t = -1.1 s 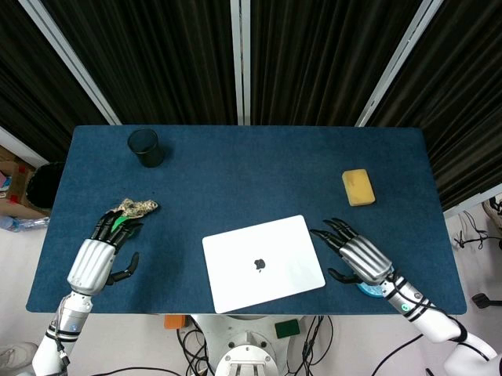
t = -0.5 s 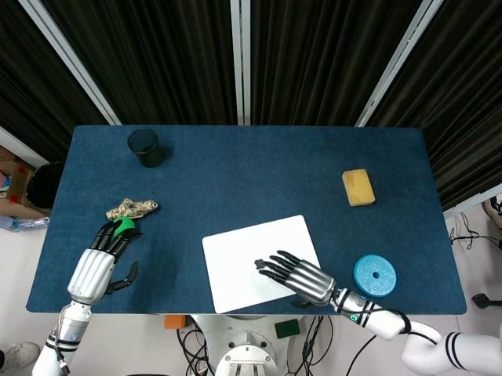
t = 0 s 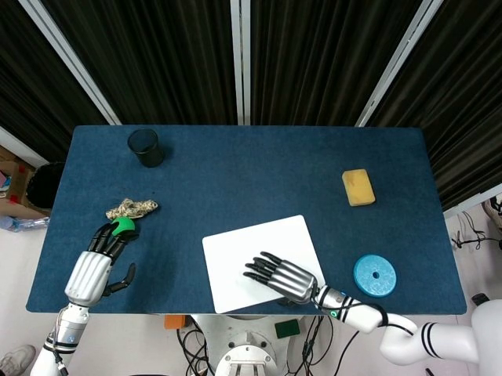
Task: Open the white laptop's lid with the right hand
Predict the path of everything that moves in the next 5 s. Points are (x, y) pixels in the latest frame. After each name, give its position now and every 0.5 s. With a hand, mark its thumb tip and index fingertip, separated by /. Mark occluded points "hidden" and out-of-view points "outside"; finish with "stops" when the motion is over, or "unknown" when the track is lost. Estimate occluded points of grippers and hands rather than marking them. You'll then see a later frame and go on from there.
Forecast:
white laptop: (263, 263) (260, 259) (255, 249) (251, 239) (246, 233) (245, 229) (245, 227) (245, 223) (245, 219) (245, 215) (244, 212)
left robot hand: (133, 264)/(138, 234) (129, 265)/(133, 236) (126, 271)/(131, 242) (132, 281)/(138, 253) (155, 294)/(169, 271) (174, 292)/(190, 270) (184, 286)/(199, 265) (193, 279)/(208, 261) (198, 274)/(213, 257) (200, 270)/(216, 256) (200, 269)/(215, 256)
right robot hand: (277, 301)/(243, 273) (267, 298)/(235, 272) (256, 287)/(226, 264) (245, 274)/(217, 251) (238, 263)/(211, 239) (237, 256)/(210, 231) (236, 252)/(210, 227) (235, 249)/(209, 224) (237, 248)/(213, 223) (239, 243)/(218, 216) (241, 222)/(220, 191)

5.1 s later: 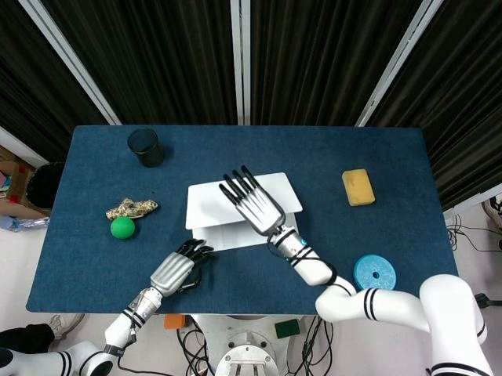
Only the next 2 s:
white laptop: (244, 211) (242, 210) (238, 194) (237, 188) (237, 190)
left robot hand: (200, 269)/(215, 255) (200, 269)/(215, 255) (199, 269)/(214, 255) (195, 268)/(210, 253) (188, 266)/(204, 251)
right robot hand: (242, 217)/(220, 185) (242, 180)/(224, 145) (245, 146)/(235, 113) (248, 130)/(240, 92) (242, 133)/(231, 97)

